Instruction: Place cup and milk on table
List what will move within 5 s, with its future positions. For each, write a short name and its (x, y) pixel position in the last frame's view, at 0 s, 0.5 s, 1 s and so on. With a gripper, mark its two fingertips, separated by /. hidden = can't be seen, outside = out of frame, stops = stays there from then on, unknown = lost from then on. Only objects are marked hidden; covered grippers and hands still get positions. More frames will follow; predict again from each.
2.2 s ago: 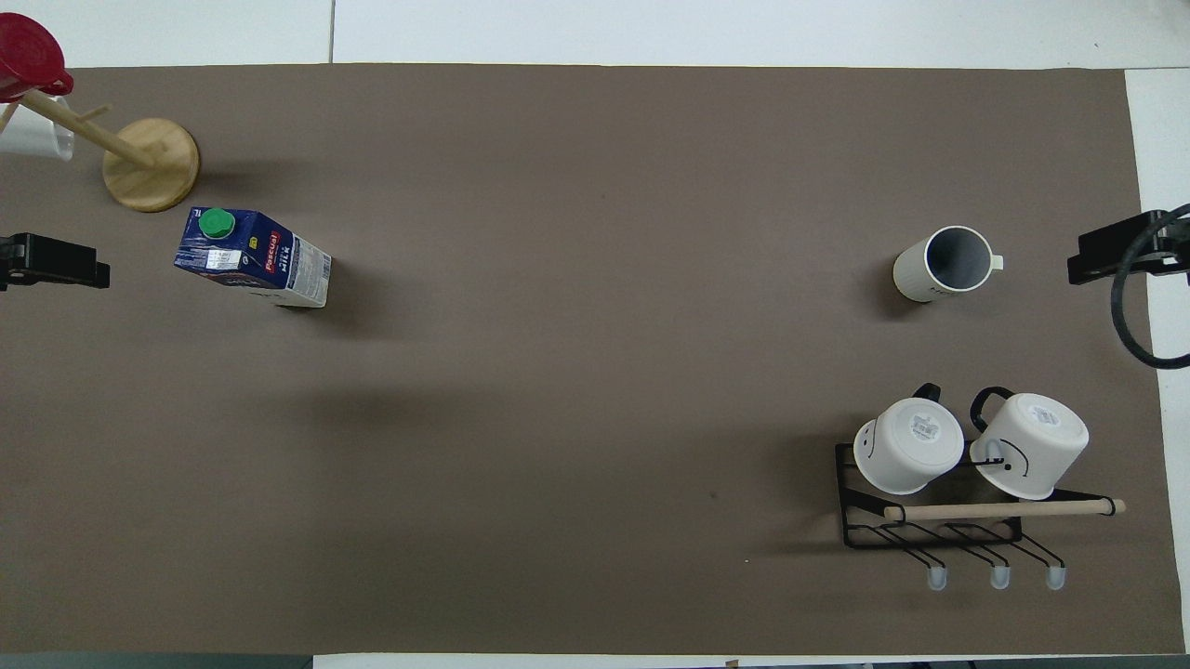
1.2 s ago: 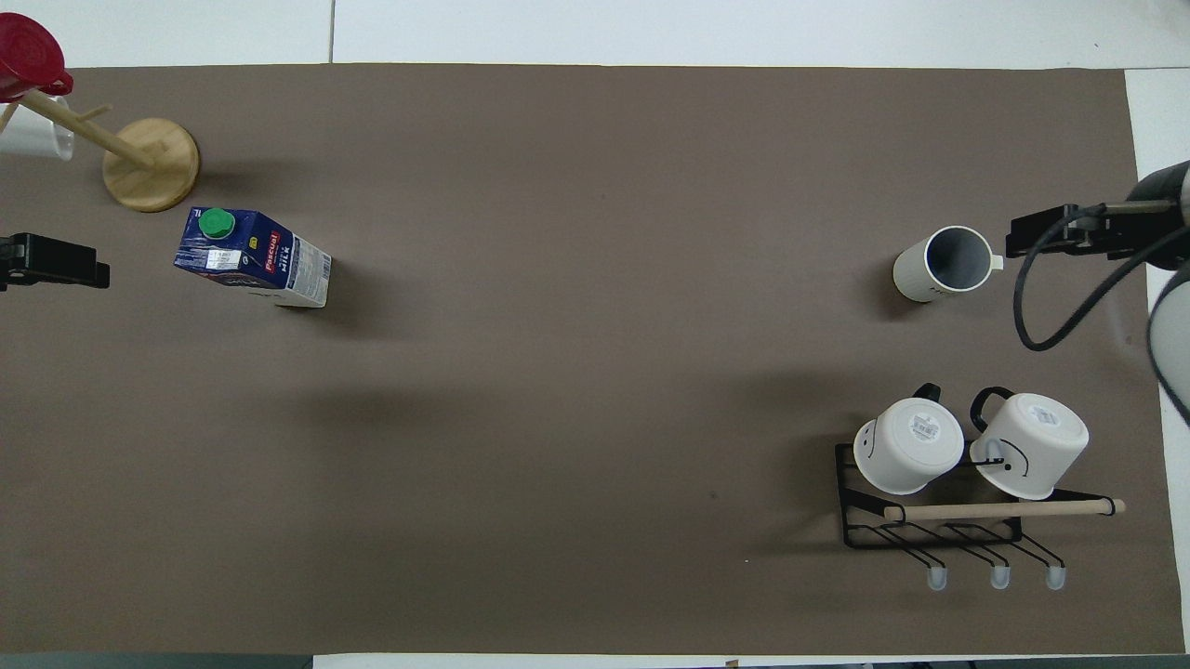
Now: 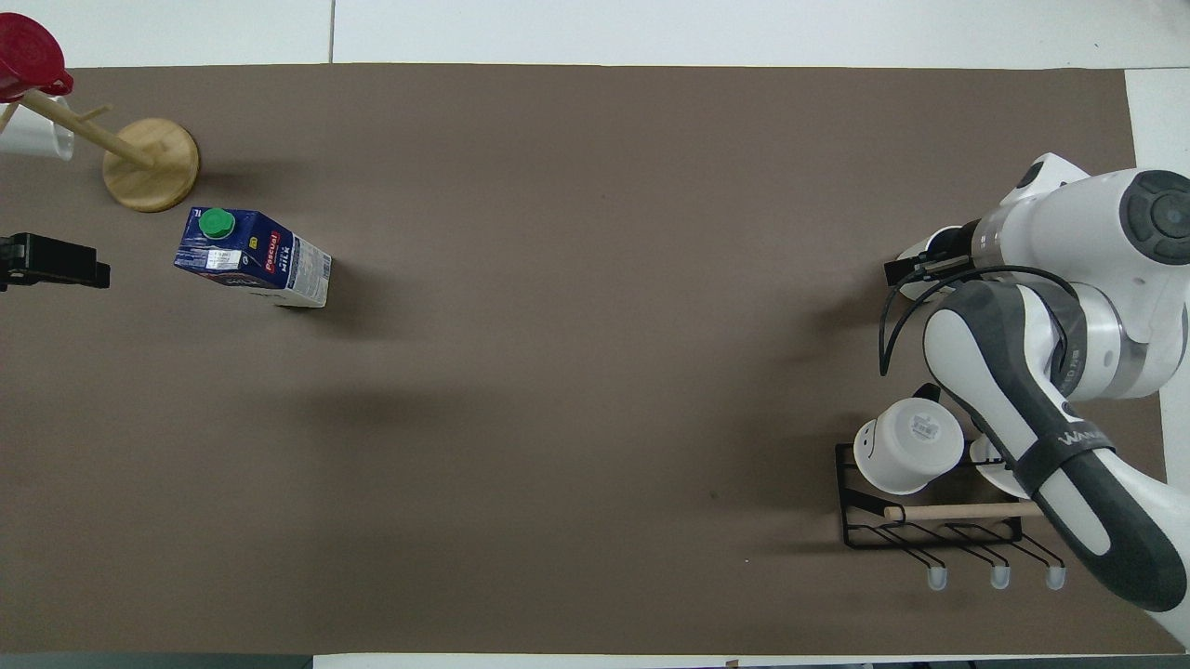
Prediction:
white cup with grey interior: (945, 264) (945, 264) (901, 254) (855, 243) hidden hidden hidden hidden hidden (601, 292) (601, 292)
blue milk carton: (255, 256) (255, 256) (255, 256) (255, 256) (255, 256) (255, 256) (255, 256) (255, 256) (271, 247) (353, 241) (476, 258)
robot's left gripper: (95, 274)/outside (96, 274)/outside (98, 274)/(2, 277) (104, 258)/(7, 259) (199, 230)/(106, 229) (246, 226)/(162, 229) (258, 238)/(178, 243) (258, 232)/(183, 238) (250, 225)/(191, 229) (349, 216)/(304, 224) (480, 236)/(436, 246)
robot's right gripper: (959, 258)/(893, 272) (926, 265)/(898, 273) (902, 248)/(898, 248) (747, 245)/(743, 246) (616, 256)/(612, 256) (576, 278)/(573, 278) (573, 290)/(570, 290) (572, 294)/(569, 294) (593, 291)/(547, 294) (729, 224)/(646, 215) (958, 198)/(861, 191)

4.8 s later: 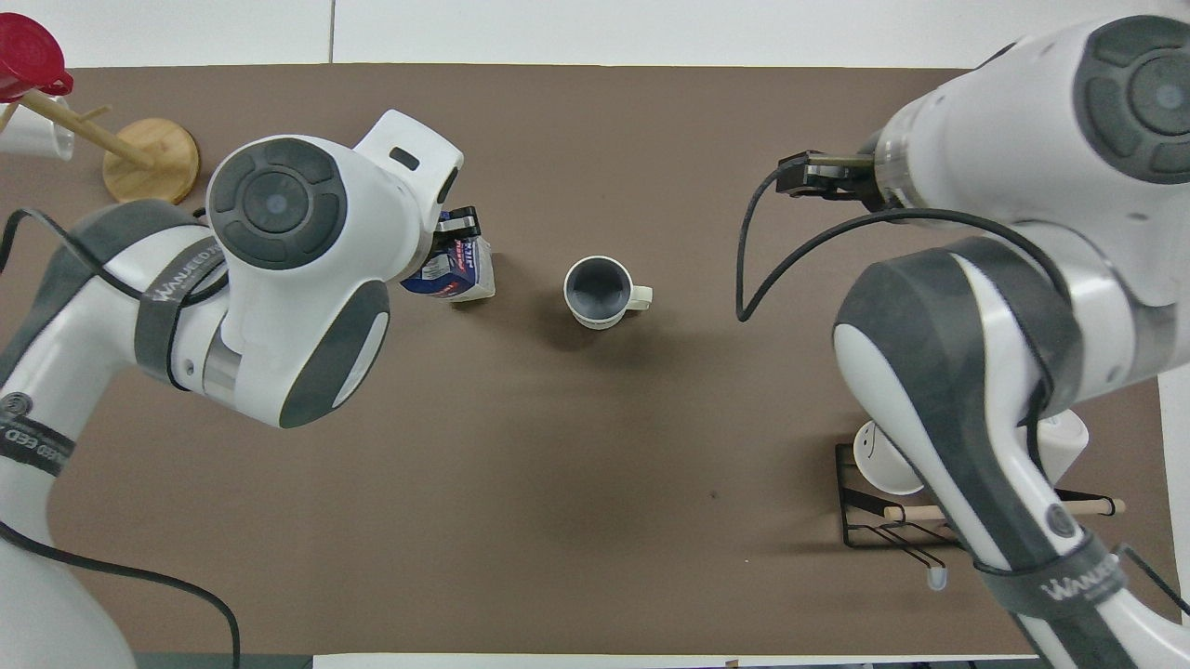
blue milk carton: (443, 256) (490, 266) (508, 279) (519, 286) stops
robot's left gripper: (443, 234)/(398, 244) (510, 249)/(466, 258) (523, 262)/(479, 271) (530, 272)/(486, 279) (542, 265)/(464, 279) (466, 237)/(383, 263) (333, 240)/(243, 255) (190, 246)/(96, 258) (99, 253)/outside (68, 258)/outside (51, 265)/outside
robot's right gripper: (886, 194)/(794, 186) (1072, 238)/(967, 227) (1168, 300)/(1058, 277) (1163, 306)/(1055, 284) (1181, 305)/(1072, 282) (1173, 302)/(1063, 282) (1176, 295)/(1067, 278) (1180, 282)/(1069, 272) stops

